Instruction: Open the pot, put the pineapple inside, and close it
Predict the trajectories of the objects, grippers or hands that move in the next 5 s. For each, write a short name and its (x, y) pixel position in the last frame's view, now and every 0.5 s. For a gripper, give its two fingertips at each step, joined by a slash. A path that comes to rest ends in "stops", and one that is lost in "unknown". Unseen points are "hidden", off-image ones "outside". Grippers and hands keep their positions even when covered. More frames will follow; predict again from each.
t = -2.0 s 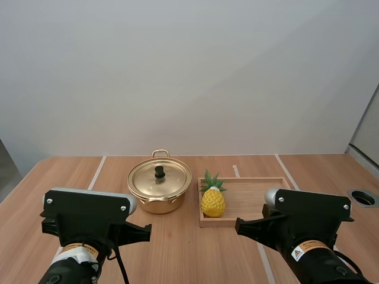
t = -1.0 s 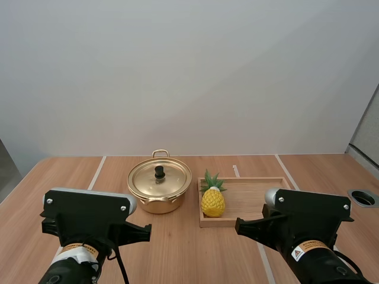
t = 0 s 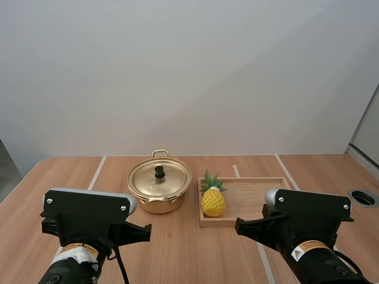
left gripper: (107, 203)/(113, 204) (107, 203)/(113, 204) (107, 203)/(113, 204) (107, 203)/(113, 204) (106, 179)/(111, 179) (79, 119)/(87, 119) (57, 68)/(65, 69) (47, 13)/(56, 14) (76, 16)/(84, 17) (102, 46)/(108, 47) (124, 79)/(130, 80)
right gripper: (265, 205)/(270, 206) (265, 205)/(270, 206) (265, 205)/(270, 206) (263, 204)/(268, 205) (271, 179)/(276, 180) (287, 129)/(295, 129) (301, 88)/(309, 87) (307, 24)/(316, 23) (296, 16)/(304, 15) (290, 23)/(298, 22) (287, 31)/(294, 29)

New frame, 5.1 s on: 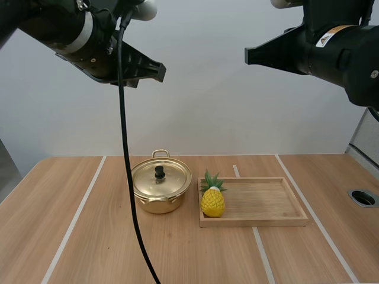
left gripper: (128, 86)/(134, 87) (132, 100)/(139, 101) (136, 108)/(142, 110) (131, 110)/(148, 115) (127, 113)/(155, 121) (130, 131)/(159, 138) (136, 155)/(162, 161) (143, 167)/(168, 171) (146, 170)/(169, 173) stops
right gripper: (286, 32)/(293, 31) (284, 37)/(291, 36) (284, 38)/(291, 37) (284, 39)/(291, 38) (283, 41)/(290, 40) (282, 41)/(289, 40) stops

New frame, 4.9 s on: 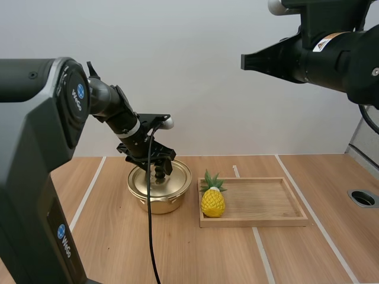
gold pot lid with black knob: (160, 177) (161, 177) (167, 177) (173, 177) (173, 177) (175, 177) (175, 177) (175, 177) (174, 177) (174, 175) (172, 157)
left gripper: (146, 171)/(169, 175) (148, 172)/(169, 174) (150, 173)/(172, 175) (152, 174)/(175, 176) (155, 172)/(178, 175) (169, 173)/(191, 177) (160, 173)/(182, 180) (162, 171)/(183, 177) (164, 172)/(181, 176) (168, 172)/(176, 173) (165, 154)/(173, 156)
right gripper: (281, 42)/(288, 41) (280, 45)/(287, 44) (280, 45)/(287, 44) (280, 45)/(287, 44) (280, 45)/(287, 44) (280, 45)/(287, 44) (280, 47)/(287, 46) (280, 48)/(287, 46) stops

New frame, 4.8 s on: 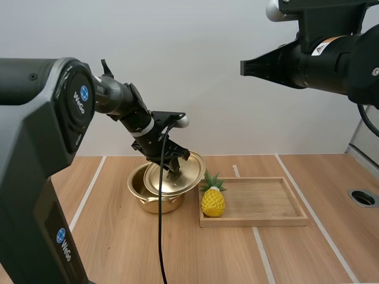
gold pot lid with black knob: (175, 173) (168, 132) (133, 72) (105, 35) (99, 0) (102, 0) (105, 0) stops
left gripper: (168, 170)/(176, 172) (162, 131)/(169, 133) (129, 74)/(136, 75) (100, 39)/(108, 40) outside outside outside outside outside outside outside
right gripper: (279, 50)/(286, 49) (280, 50)/(287, 49) (279, 52)/(286, 51) (278, 57)/(285, 56) (277, 66)/(284, 64) (266, 87)/(273, 87) (256, 108)/(262, 109) (243, 122)/(248, 123) (229, 135)/(241, 136) (222, 152)/(238, 151) (216, 169)/(237, 168)

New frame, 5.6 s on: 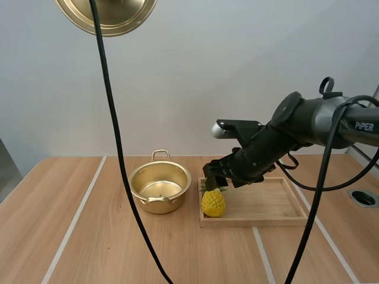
yellow toy pineapple: (213, 197) (213, 197) (213, 197) (213, 197) (213, 197) (213, 198) (213, 198) (213, 198) (214, 181) (216, 160) (226, 106)
right gripper: (209, 190)/(236, 187) (203, 195)/(230, 195) (203, 199)/(229, 200) (199, 196)/(225, 197) (199, 200)/(225, 199) (200, 206)/(225, 204) (201, 207)/(225, 204) (202, 207)/(225, 204) (205, 192)/(227, 188) (208, 173)/(229, 168) (217, 110)/(240, 107)

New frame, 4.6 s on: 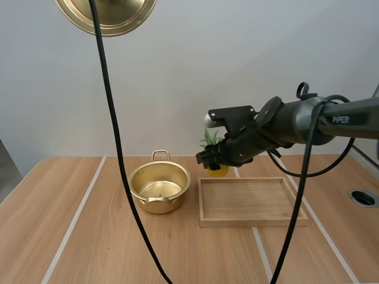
yellow toy pineapple: (216, 156) (229, 93) (228, 87) (208, 101) (181, 120) (161, 140) (162, 155) (162, 170) (162, 180) (162, 181) (162, 186)
right gripper: (208, 169)/(229, 164) (219, 95)/(242, 92) (219, 88)/(242, 86) (202, 102)/(221, 98) (176, 124)/(193, 117) (156, 148)/(173, 139) (157, 163)/(173, 155) (158, 178)/(174, 171) (157, 187)/(175, 180) (154, 188)/(176, 180) (153, 188)/(176, 180)

